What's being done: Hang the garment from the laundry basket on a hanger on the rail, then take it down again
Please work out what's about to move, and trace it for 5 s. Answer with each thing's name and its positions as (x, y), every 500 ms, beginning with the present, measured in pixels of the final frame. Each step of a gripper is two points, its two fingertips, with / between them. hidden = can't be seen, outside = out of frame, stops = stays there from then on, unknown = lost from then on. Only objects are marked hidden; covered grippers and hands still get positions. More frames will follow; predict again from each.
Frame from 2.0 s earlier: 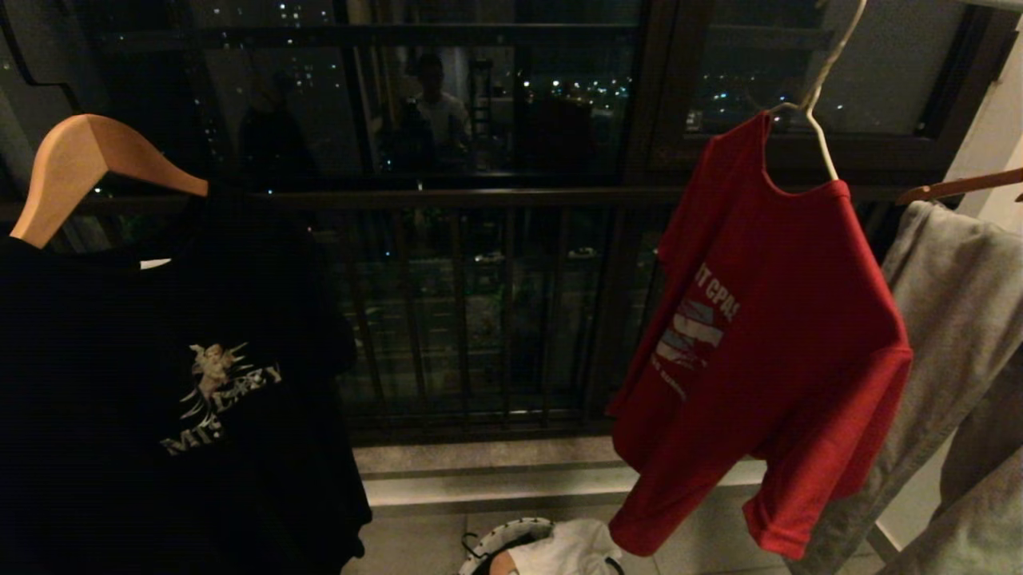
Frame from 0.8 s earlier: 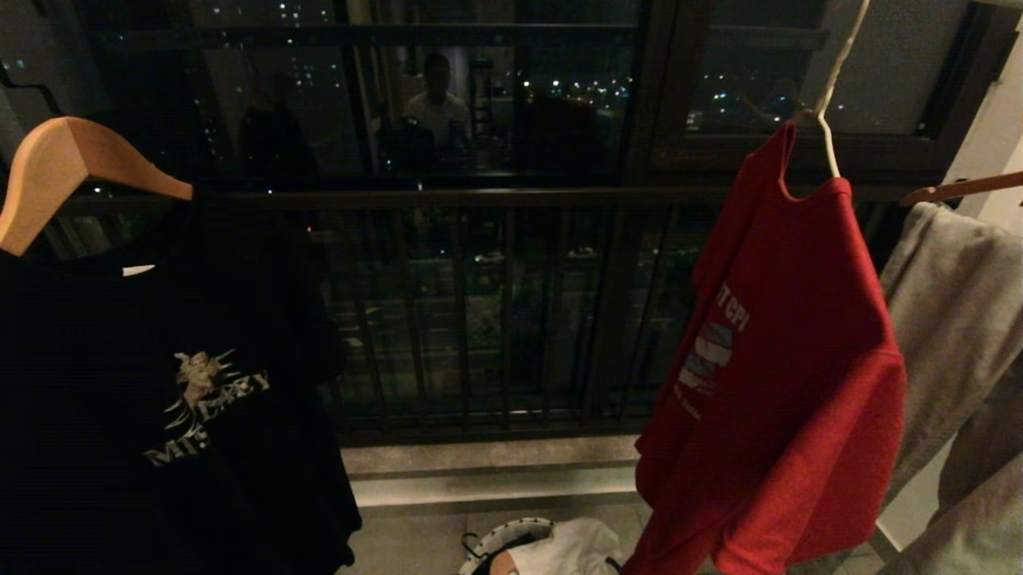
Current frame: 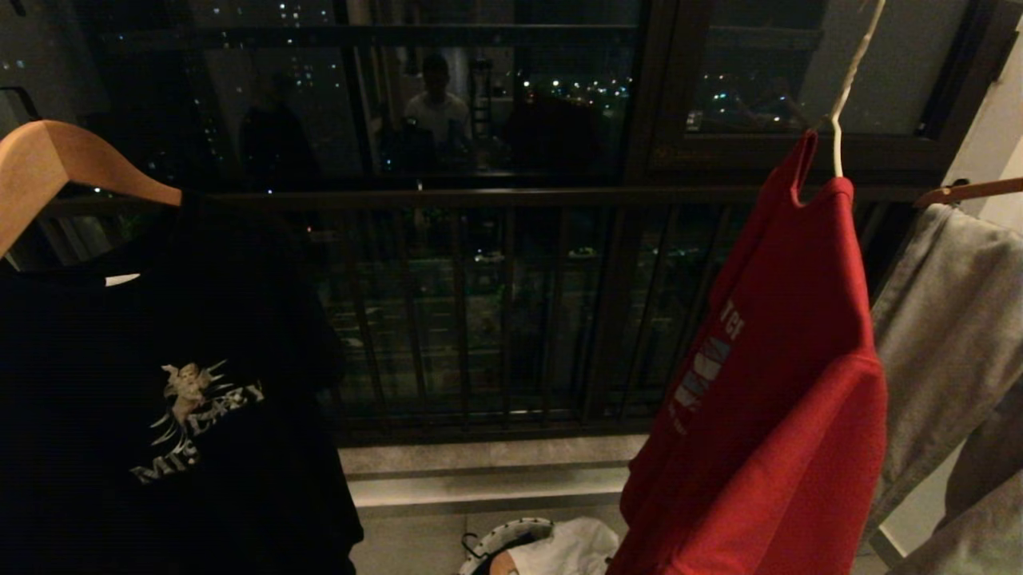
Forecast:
red printed T-shirt: (767, 388) (757, 399) (715, 378) (692, 375) (704, 375) (704, 375) (702, 375) (703, 371) (701, 359) (691, 373) (699, 393)
white wire hanger: (826, 182) (816, 175) (791, 167) (779, 163) (788, 168) (789, 169) (789, 168) (788, 167) (783, 164) (782, 164) (791, 169)

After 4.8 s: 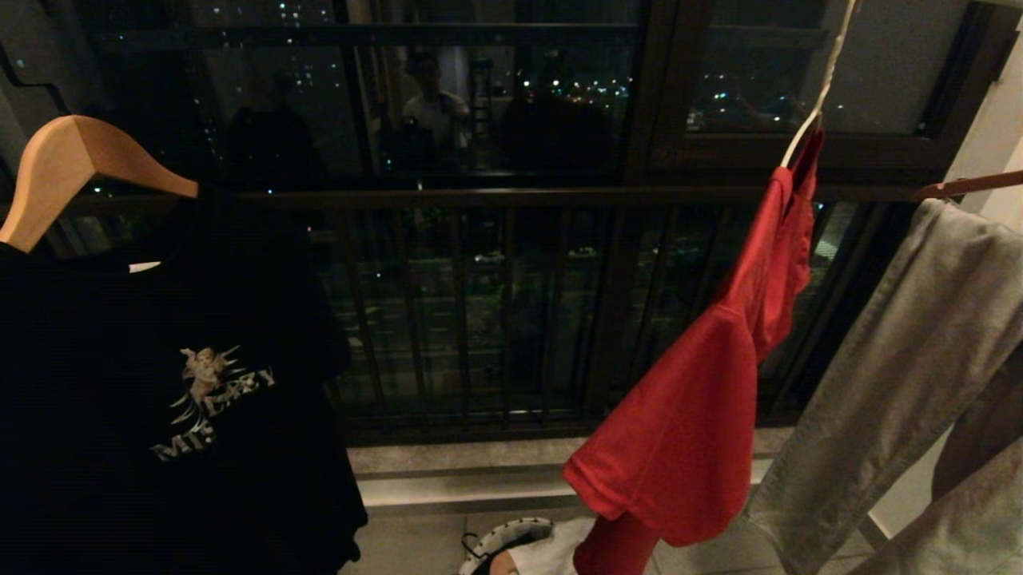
red printed T-shirt: (692, 391) (709, 396) (725, 401) (736, 393) (743, 377) (750, 375) (760, 374) (781, 367) (794, 364) (807, 364) (807, 361)
white wire hanger: (788, 168) (797, 171) (805, 174) (807, 173) (804, 167) (805, 167) (816, 173) (830, 177) (834, 177) (821, 172) (817, 169)
robot's right gripper: outside (989, 187)/(991, 187) (927, 178)/(930, 178) (860, 158)/(900, 154) (768, 200)/(874, 184) (774, 243)/(906, 221) (789, 266)/(932, 243) (803, 291)/(952, 262) (808, 297)/(957, 265) (799, 299)/(941, 268) (795, 287)/(934, 259)

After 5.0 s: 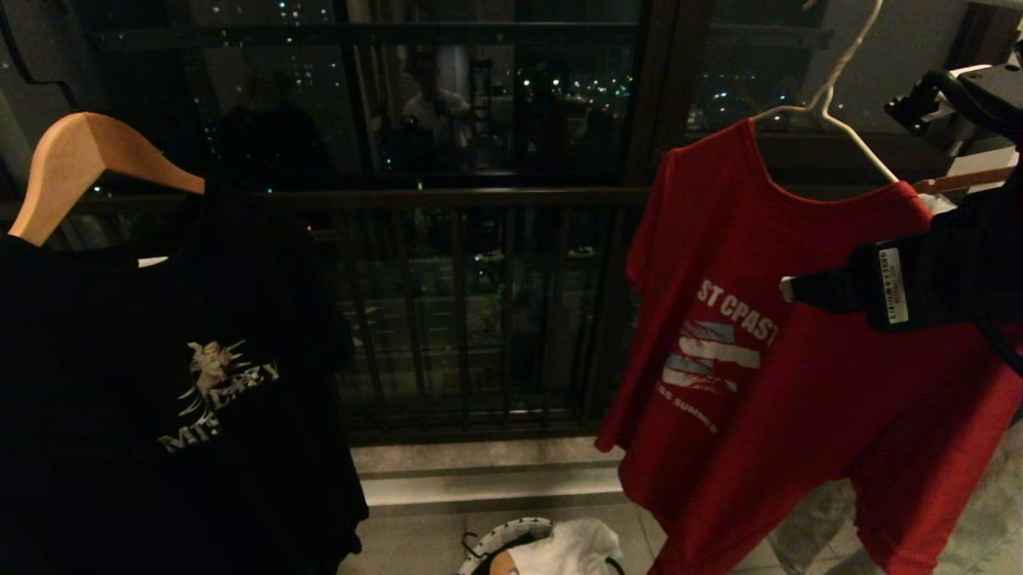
red printed T-shirt: (807, 361) (801, 359) (795, 356) (796, 353) (811, 347) (824, 335) (839, 335) (839, 359) (810, 392) (767, 428) (718, 457)
white wire hanger: (817, 169) (812, 170) (807, 172) (812, 168) (835, 154) (865, 136) (905, 128) (933, 149) (895, 184) (823, 225) (744, 260)
robot's left gripper: outside outside outside outside outside outside outside outside outside outside (137, 341)/(138, 344)
robot's right gripper: (795, 287)/(934, 259) (798, 285)/(917, 261) (851, 274)/(858, 273) (858, 265)/(864, 264) (887, 254)/(894, 252) (916, 244)/(922, 243) (961, 253)/(968, 251) (1011, 288)/(1017, 287) outside (940, 411)/(942, 407) (862, 425)/(863, 421)

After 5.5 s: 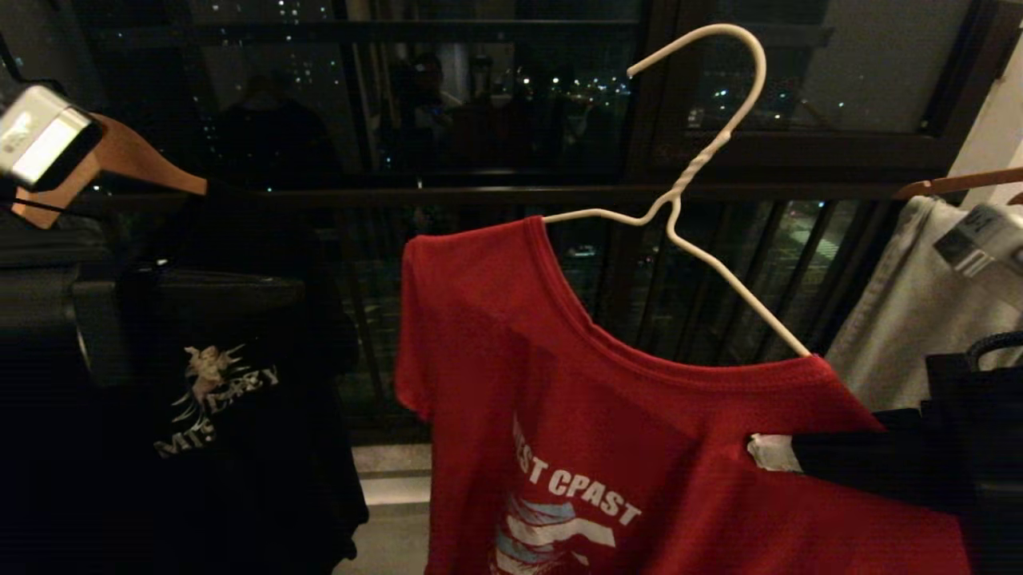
red printed T-shirt: (655, 463) (606, 464) (583, 471) (577, 484) (575, 487) (575, 486) (573, 484) (572, 482) (572, 482) (574, 478) (576, 471)
white wire hanger: (652, 275) (590, 286) (561, 311) (549, 327) (546, 332) (544, 333) (542, 330) (540, 327) (541, 325) (544, 318) (547, 308)
robot's left gripper: (304, 280)/(306, 282) (399, 292)/(401, 292) (439, 299)/(446, 299) (425, 295)/(484, 304) (398, 289)/(484, 307) (385, 289)/(480, 311) (373, 287)/(474, 314) (364, 280)/(470, 304) (377, 282)/(483, 306) (397, 283)/(506, 306) (376, 277)/(487, 301)
robot's right gripper: (757, 434)/(758, 430) (679, 416)/(682, 413) (655, 441)/(658, 438) (648, 461)/(650, 457) (648, 463)/(650, 459) (645, 475)/(648, 471) (642, 473)/(644, 468) (636, 456)/(638, 453) (637, 455)/(640, 452) (638, 455)/(641, 451) (636, 434)/(639, 430)

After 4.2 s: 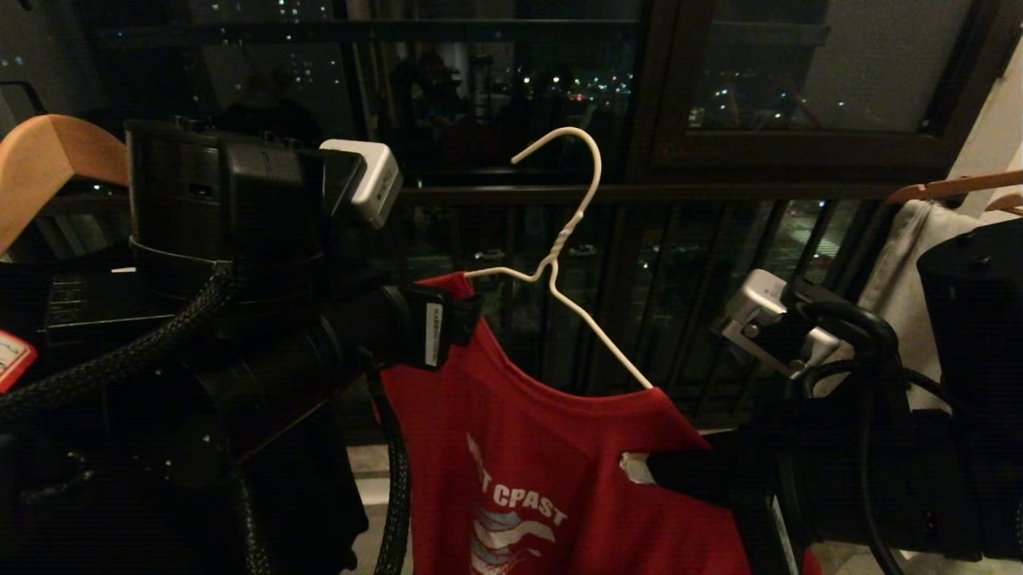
red printed T-shirt: (572, 482) (575, 475) (577, 468) (576, 463) (576, 463) (581, 461) (579, 457) (577, 455) (572, 449) (562, 441) (551, 436)
white wire hanger: (542, 324) (545, 314) (548, 304) (550, 297) (550, 296) (551, 293) (555, 287) (555, 286) (554, 283) (552, 276) (550, 268)
robot's left gripper: (378, 269)/(487, 289) (385, 281)/(495, 305) (376, 273)/(487, 295) (378, 272)/(489, 293) (400, 260)/(515, 275) (395, 263)/(507, 276) (385, 258)/(496, 269) (415, 262)/(463, 267) (422, 250)/(426, 250) (372, 215)/(376, 215) (337, 197)/(341, 198)
robot's right gripper: (638, 455)/(640, 451) (639, 454)/(642, 450) (633, 427)/(636, 424) (633, 426)/(636, 423) (633, 428)/(636, 425) (636, 426)/(638, 423) (637, 420)/(640, 417) (637, 420)/(640, 417) (639, 415)/(642, 411) stops

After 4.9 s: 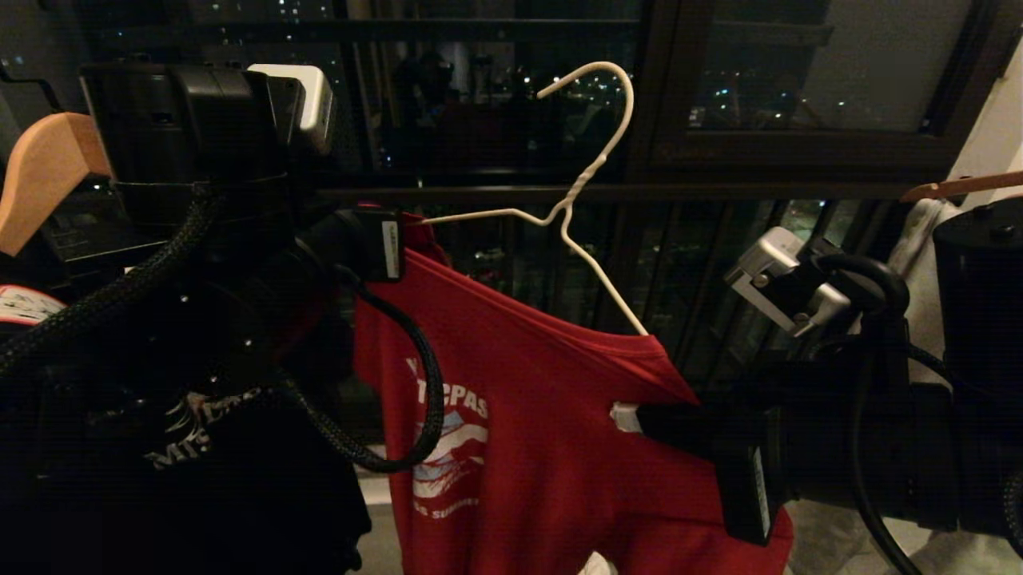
red printed T-shirt: (551, 436) (550, 436) (549, 436) (545, 434) (537, 429) (529, 429) (526, 431) (527, 436) (539, 442) (551, 445) (563, 447)
robot's left gripper: (344, 200)/(348, 200) (309, 188)/(313, 188) (297, 205)/(301, 205) (317, 224)/(320, 224) (278, 186)/(283, 186) (248, 174)/(252, 174) (243, 197)/(247, 198) (246, 216)/(250, 216) (280, 230)/(284, 231) (321, 252)/(325, 253) (318, 257)/(321, 258)
robot's right gripper: (641, 411)/(644, 408) (643, 406)/(647, 403) (644, 399)/(647, 397) (644, 397)/(648, 394) (646, 391)/(649, 389) stops

